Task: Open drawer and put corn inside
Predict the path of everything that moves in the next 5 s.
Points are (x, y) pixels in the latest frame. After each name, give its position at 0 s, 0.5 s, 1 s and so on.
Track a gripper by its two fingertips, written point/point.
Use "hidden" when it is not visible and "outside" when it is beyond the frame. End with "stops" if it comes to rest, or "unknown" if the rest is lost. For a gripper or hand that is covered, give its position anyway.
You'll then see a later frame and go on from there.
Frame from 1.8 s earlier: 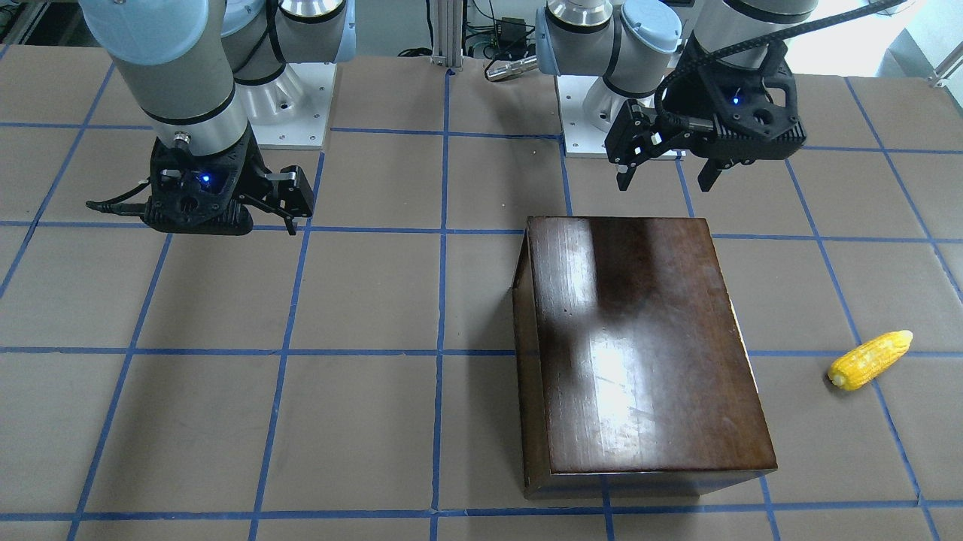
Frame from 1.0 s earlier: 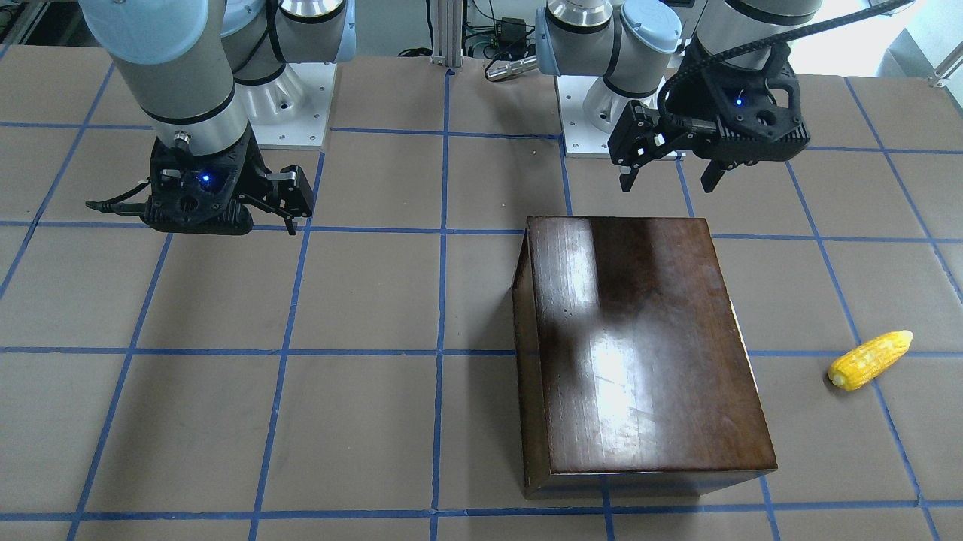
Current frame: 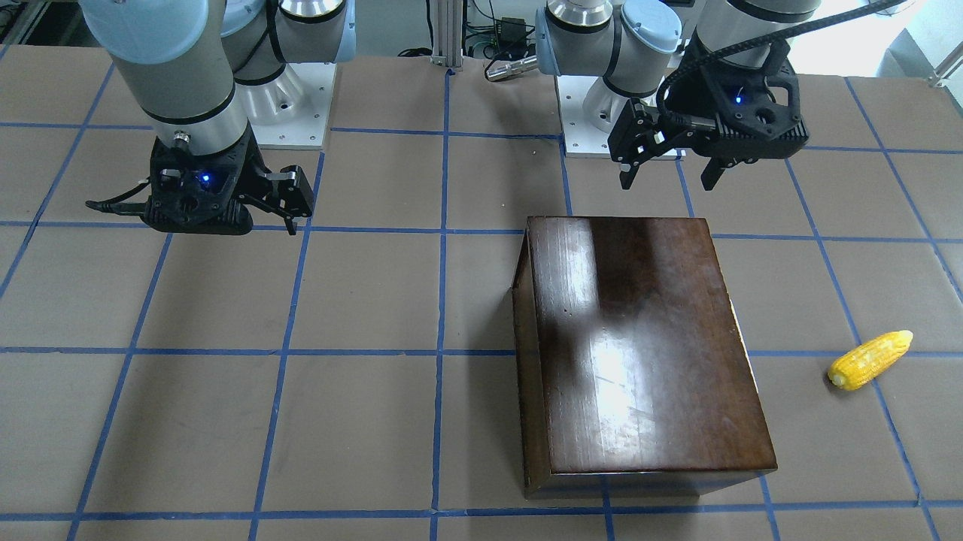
robot's left gripper: (700, 187)/(626, 185) (700, 188)/(626, 186) (699, 189)/(625, 188) (699, 191)/(625, 189) (699, 193)/(626, 191) (729, 214)/(657, 208) (794, 242)/(727, 232) (825, 274)/(765, 261) (832, 314)/(777, 301) (818, 332)/(768, 319) (805, 352)/(758, 339)

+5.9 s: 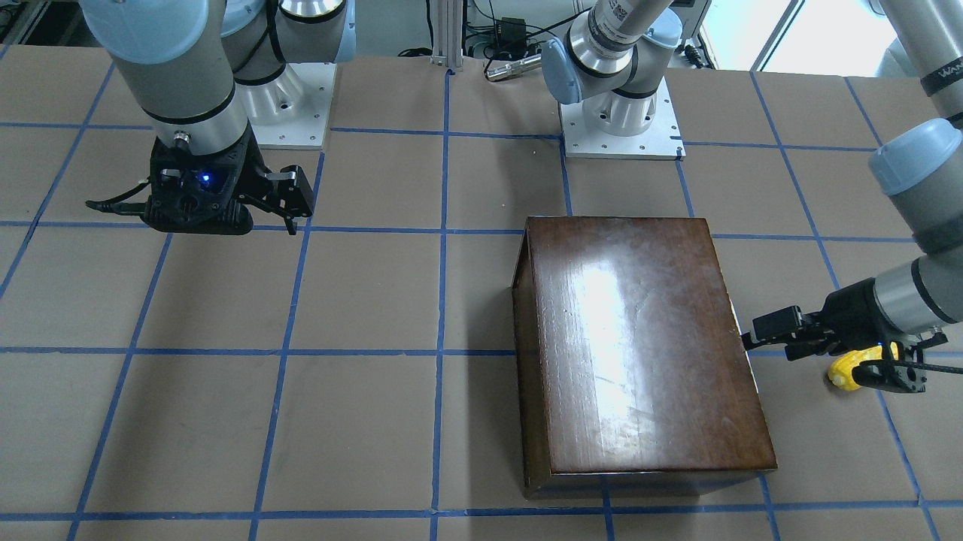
wooden drawer with pale handle: hidden hidden hidden hidden (718, 349) (727, 350) (742, 350) (756, 350) (765, 350) (771, 351) (777, 352)
robot's left gripper: (782, 354)/(739, 345) (777, 357)/(734, 348) (770, 360)/(729, 351) (765, 361)/(725, 353) (773, 368)/(731, 359) (795, 374)/(749, 366) (813, 372)/(765, 365) (825, 368)/(778, 363) (836, 365)/(790, 362) (844, 363)/(798, 360) (850, 361)/(804, 358)

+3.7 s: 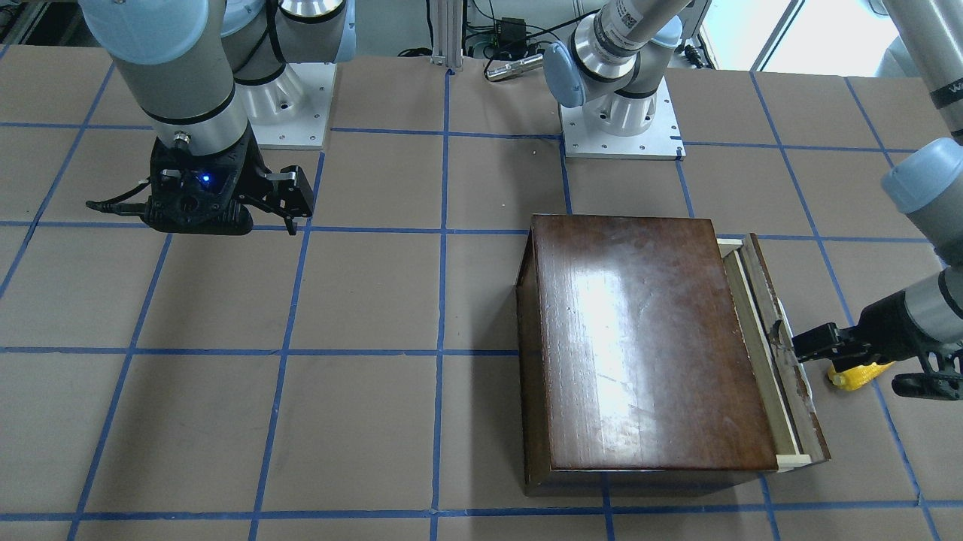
robot's left gripper: (829, 367)/(782, 363) (839, 365)/(792, 361) (846, 362)/(801, 360) (853, 361)/(807, 358) (894, 353)/(840, 349) (922, 346)/(865, 325) (927, 348)/(877, 309) (927, 370)/(887, 323) (908, 376)/(874, 328) (894, 382)/(860, 335) (885, 384)/(852, 338)

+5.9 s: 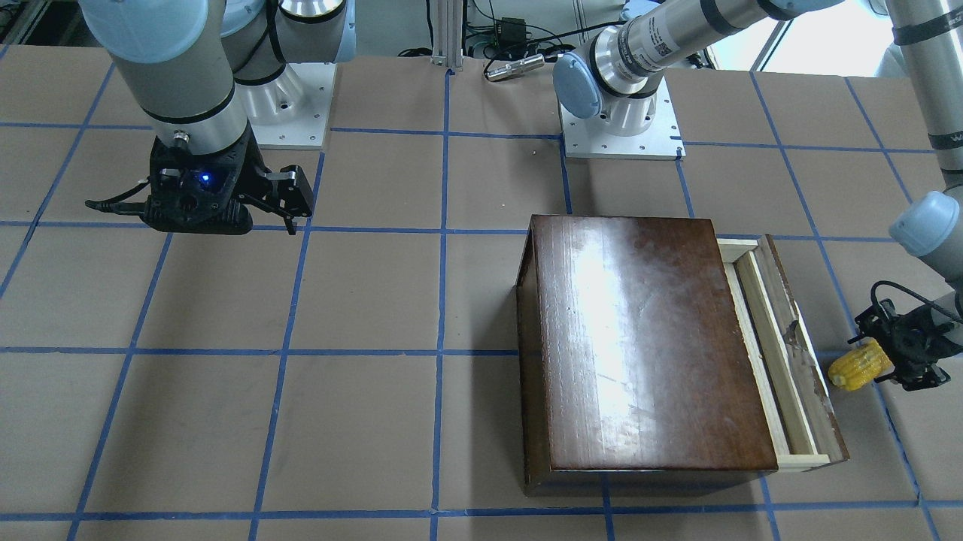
yellow corn cob: (868, 361) (874, 361) (904, 353) (931, 334) (921, 313) (871, 305) (828, 301) (804, 310) (783, 320) (765, 333) (758, 342)
robot's left gripper: (879, 382)/(850, 340) (875, 372)/(860, 351) (908, 367)/(889, 346) (947, 338)/(928, 325) (937, 313)/(914, 301) (871, 298)/(849, 292) (821, 305)/(802, 303) (796, 317)/(778, 316) (794, 322)/(768, 320) (822, 319)/(760, 314) (836, 306)/(770, 301)

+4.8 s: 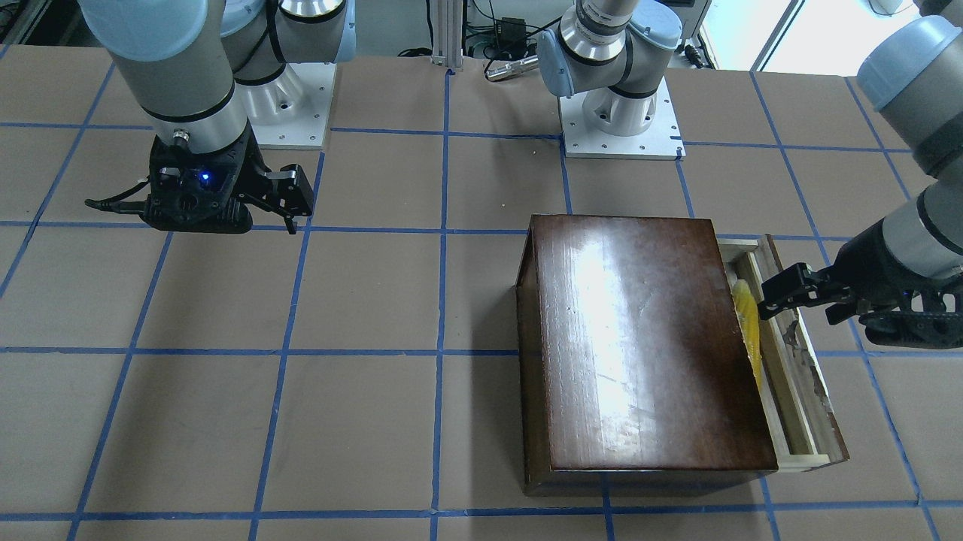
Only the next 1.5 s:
robot's left gripper: (830, 314)/(766, 309) (827, 288)/(758, 281) (744, 231)/(669, 222) (672, 195)/(598, 184)

